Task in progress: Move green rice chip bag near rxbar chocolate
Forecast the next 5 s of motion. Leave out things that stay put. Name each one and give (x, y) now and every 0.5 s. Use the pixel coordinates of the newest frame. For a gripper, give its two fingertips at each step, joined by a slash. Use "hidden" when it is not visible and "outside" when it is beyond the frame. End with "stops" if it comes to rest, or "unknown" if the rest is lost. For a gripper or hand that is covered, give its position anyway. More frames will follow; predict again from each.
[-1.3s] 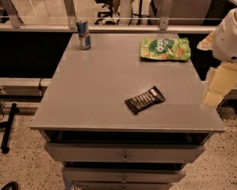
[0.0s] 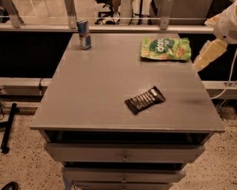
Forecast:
green rice chip bag: (165, 49) (165, 49) (165, 49) (165, 49) (164, 49) (163, 49) (163, 44) (164, 37) (157, 40) (149, 62) (148, 71)
robot gripper with yellow fingers: (194, 69)/(206, 23) (182, 59)/(201, 21) (173, 55)/(196, 29) (169, 55)/(192, 35) (165, 55)/(182, 42) (162, 55)/(169, 49) (162, 50)/(166, 46) (165, 41)/(167, 38) (158, 43)/(160, 40) (150, 65)/(152, 61) (148, 75)/(153, 69)

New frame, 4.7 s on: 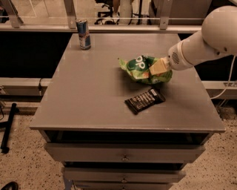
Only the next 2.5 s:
green rice chip bag: (146, 70) (149, 72) (152, 74) (154, 76) stops
robot gripper with yellow fingers: (147, 73)/(150, 68) (148, 76)/(155, 69) (148, 79)/(160, 70) (153, 80)/(166, 71) (167, 77)/(177, 71) (181, 74)/(188, 71)

